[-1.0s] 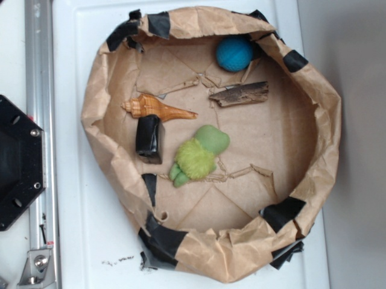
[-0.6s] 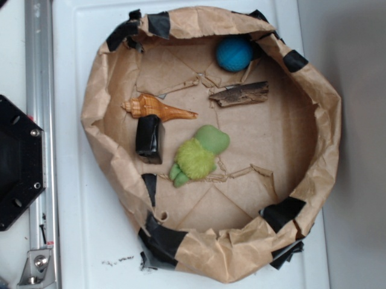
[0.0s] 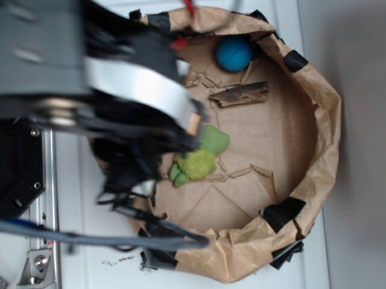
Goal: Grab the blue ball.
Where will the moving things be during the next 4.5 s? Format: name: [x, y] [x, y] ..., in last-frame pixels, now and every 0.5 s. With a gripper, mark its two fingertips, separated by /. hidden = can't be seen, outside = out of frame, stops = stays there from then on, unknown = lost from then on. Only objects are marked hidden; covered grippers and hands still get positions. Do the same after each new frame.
blue ball: [234, 54] [234, 54] hidden hidden hidden hidden hidden hidden hidden [160, 101]
black robot gripper: [154, 69]/[148, 151] [207, 77]/[204, 149] [218, 58]/[216, 124] [230, 39]/[227, 99] [236, 28]/[234, 83] [236, 32]/[234, 78] [236, 35]/[234, 74] [232, 41]/[230, 76] [211, 61]/[208, 101] [173, 76]/[168, 120]

